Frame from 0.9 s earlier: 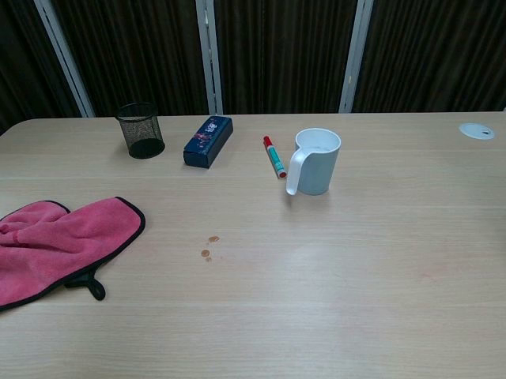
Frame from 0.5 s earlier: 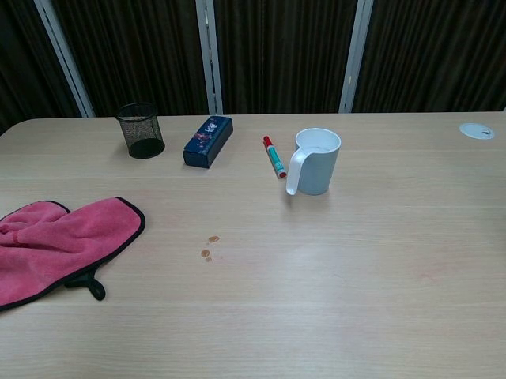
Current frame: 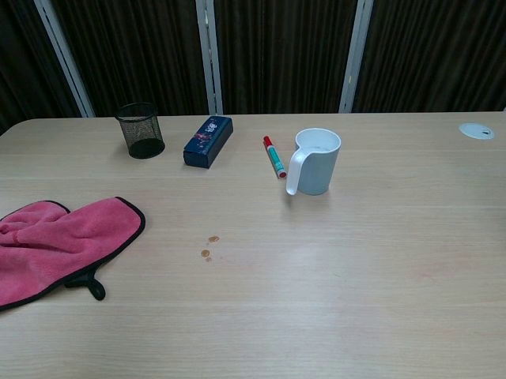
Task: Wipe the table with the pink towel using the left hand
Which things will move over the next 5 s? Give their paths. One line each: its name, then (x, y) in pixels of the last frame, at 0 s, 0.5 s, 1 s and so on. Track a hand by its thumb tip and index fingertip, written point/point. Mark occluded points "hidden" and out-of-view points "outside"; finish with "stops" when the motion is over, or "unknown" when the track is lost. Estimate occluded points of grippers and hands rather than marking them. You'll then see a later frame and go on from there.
pink towel: (62, 246) (62, 246) (62, 246) (78, 240) (176, 245) (251, 256) (232, 247) (201, 234) (261, 267) (266, 264) (162, 217)
left robot hand: outside (0, 253)/(10, 199) (5, 263)/(31, 218) (43, 253)/(52, 225) (147, 253)/(148, 228) (224, 261)/(224, 236) (203, 256)/(204, 233) (175, 246)/(175, 224) (229, 274)/(232, 251) (232, 271)/(236, 248) (134, 224)/(135, 201)

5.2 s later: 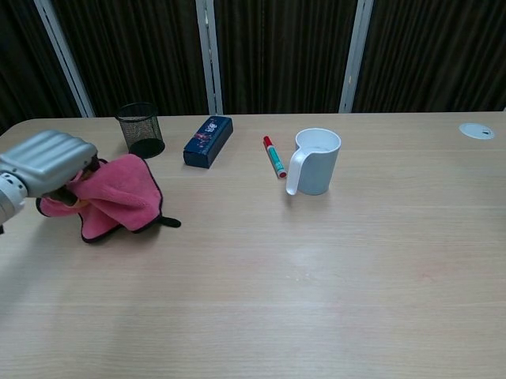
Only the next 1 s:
pink towel: (109, 197) (74, 203) (66, 220)
left robot hand: (85, 203)/(84, 180) (38, 197)/(58, 142) outside

